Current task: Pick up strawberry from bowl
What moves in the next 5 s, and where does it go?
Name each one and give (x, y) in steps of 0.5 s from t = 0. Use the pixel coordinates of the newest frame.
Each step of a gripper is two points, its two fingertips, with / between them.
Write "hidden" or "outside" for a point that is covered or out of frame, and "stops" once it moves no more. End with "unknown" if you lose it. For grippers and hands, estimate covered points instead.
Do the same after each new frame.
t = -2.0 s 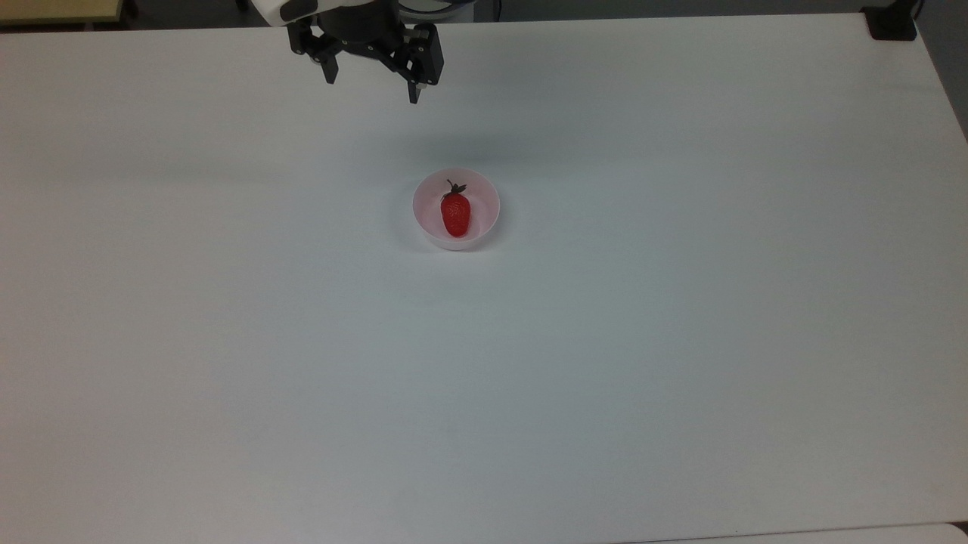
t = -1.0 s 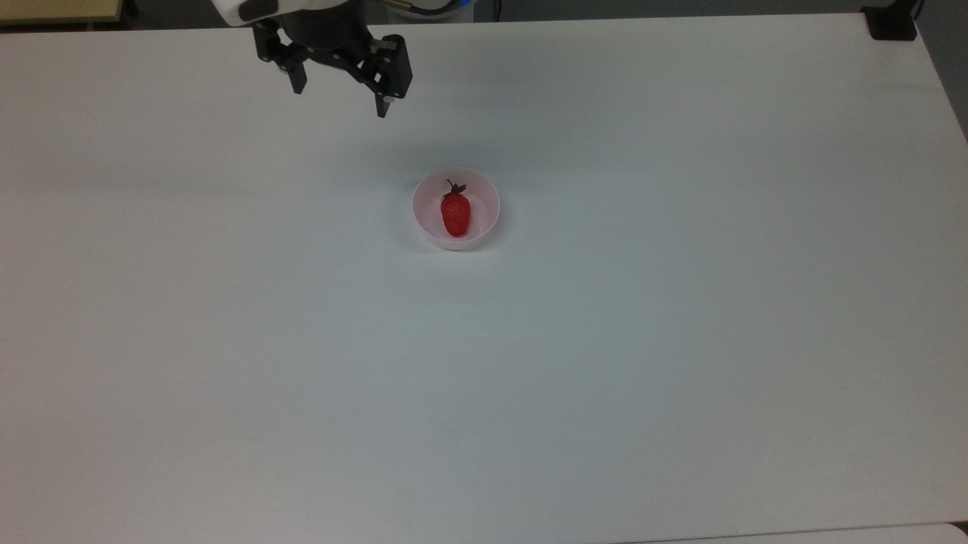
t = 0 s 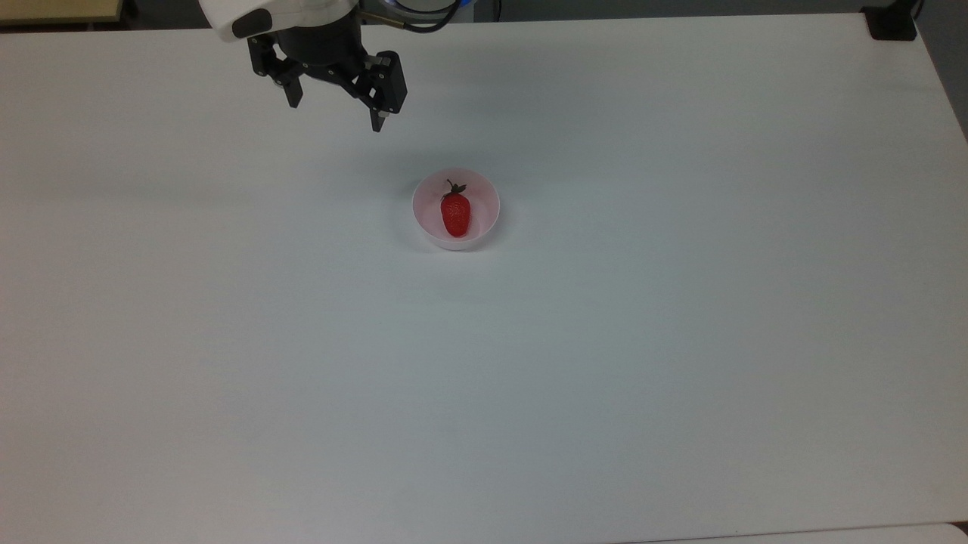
black two-finger gripper: (293, 106)/(377, 130) (305, 110)/(390, 130) (363, 149)/(443, 159) (400, 184)/(479, 190) (423, 201)/(484, 206) (426, 211)/(480, 216) (426, 212)/(479, 218) (423, 207)/(476, 214) (422, 201)/(473, 209) stops

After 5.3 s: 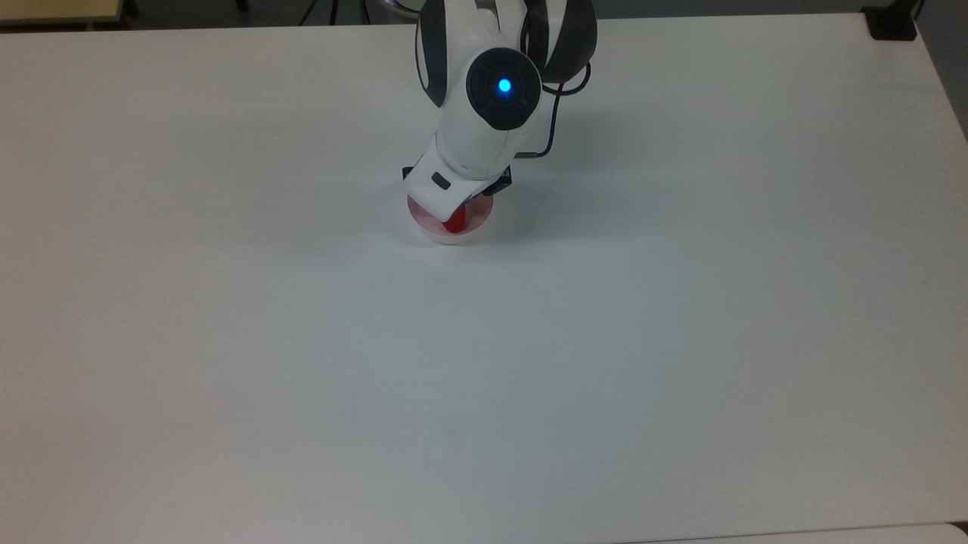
red strawberry: (452, 209) (450, 214) (453, 218) (455, 218) (457, 218) (459, 219) (459, 222) (456, 227) (412, 229) hidden hidden
black two-finger gripper: (423, 196)/(469, 204) (414, 185)/(460, 194) (408, 188)/(461, 197) (419, 200)/(473, 208) (435, 215)/(482, 221) (442, 219)/(476, 219) (441, 220)/(474, 219) (438, 220)/(471, 216) (394, 221)/(428, 218) (330, 220)/(369, 219) (272, 218)/(319, 219)

